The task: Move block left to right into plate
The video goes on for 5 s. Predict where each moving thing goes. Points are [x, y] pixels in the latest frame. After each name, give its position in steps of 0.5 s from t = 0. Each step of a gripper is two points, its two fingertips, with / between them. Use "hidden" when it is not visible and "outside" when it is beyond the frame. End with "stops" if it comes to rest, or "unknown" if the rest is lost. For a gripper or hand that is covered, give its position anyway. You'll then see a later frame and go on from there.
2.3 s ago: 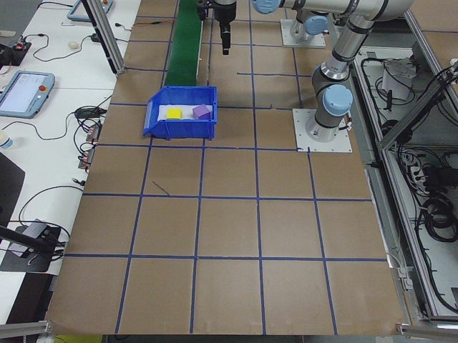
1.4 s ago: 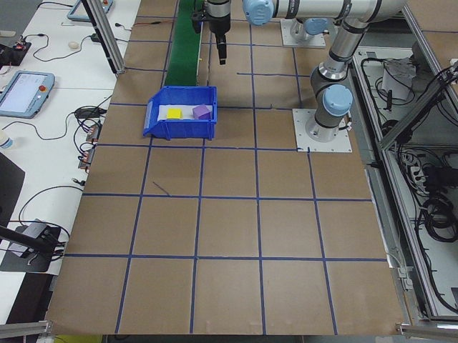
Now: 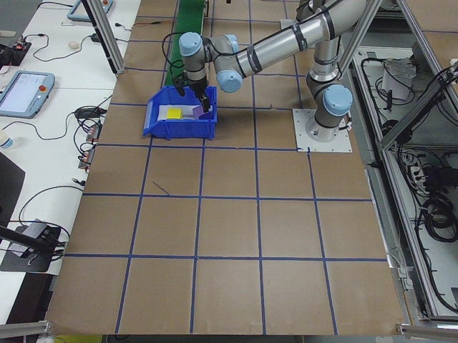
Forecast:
purple block: [202, 113] [202, 113] [201, 113] [200, 108] [195, 91] [190, 73] [187, 73] [185, 76] [185, 74] [185, 70] [185, 68]
robot's left gripper: [205, 110]/[198, 96] [205, 115]/[198, 103] [203, 115]/[201, 110] [197, 108]/[195, 104] [193, 83]/[192, 79] [191, 67]/[191, 64] [188, 75]/[189, 71] [183, 80]/[187, 69] [179, 75]/[183, 62] [176, 76]/[179, 62] [174, 98]/[175, 83]

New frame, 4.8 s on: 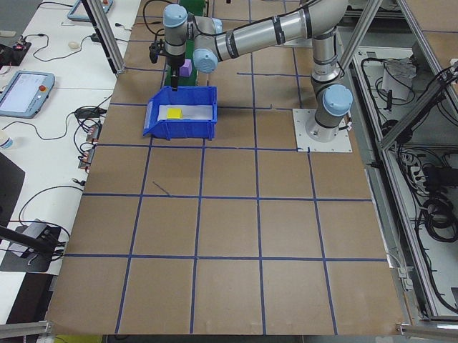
yellow block: [174, 114] [174, 114] [174, 114] [173, 113] [172, 111] [176, 94] [181, 74] [183, 69] [182, 70] [181, 72] [182, 68]
robot's left gripper: [174, 90]/[176, 75] [176, 108]/[177, 93] [176, 115]/[178, 102] [174, 117]/[175, 112] [173, 111]/[173, 108] [174, 91]/[175, 87] [182, 68]/[182, 64] [183, 72]/[184, 67] [182, 77]/[183, 64] [183, 68]/[184, 54] [204, 56]/[204, 41]
robot's right gripper: [228, 4]/outside [228, 4]/outside [228, 4]/outside [213, 8]/outside [194, 13]/[196, 6] [184, 18]/[187, 13] [184, 23]/[187, 17] [187, 27]/[190, 21] [187, 27]/[190, 21] [188, 31]/[191, 28] [189, 23]/[189, 22]

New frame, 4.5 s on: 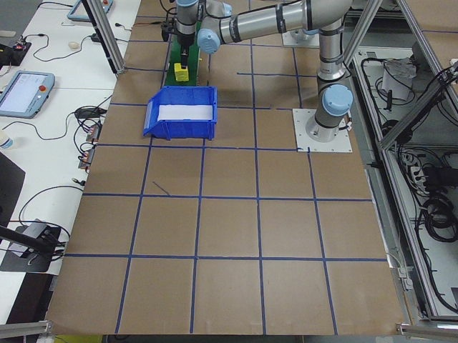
yellow block: [181, 72] [182, 68] [183, 63] [183, 59] [184, 54] [185, 50] [185, 46] [186, 43] [186, 39] [187, 35] [188, 31]
robot's left gripper: [184, 67]/[185, 53] [207, 55]/[206, 40] [224, 53]/[224, 39] [226, 50]/[226, 35] stops
robot's right gripper: [189, 32]/[190, 29] [189, 21]/[189, 20] outside outside outside outside outside outside outside outside [185, 5]/[186, 3]

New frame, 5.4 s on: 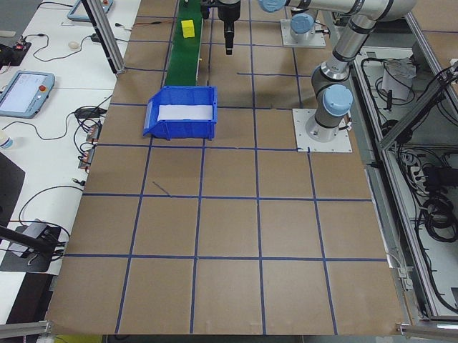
yellow block: [188, 29] [189, 25] [189, 21] [189, 16] [190, 11] [190, 7] hidden hidden hidden hidden hidden
robot's right gripper: [185, 7]/[186, 6] [186, 10]/[186, 8] [186, 11]/[186, 9] [189, 14]/[189, 13] [191, 19]/[192, 18] [193, 6]/[193, 4] outside outside outside outside outside

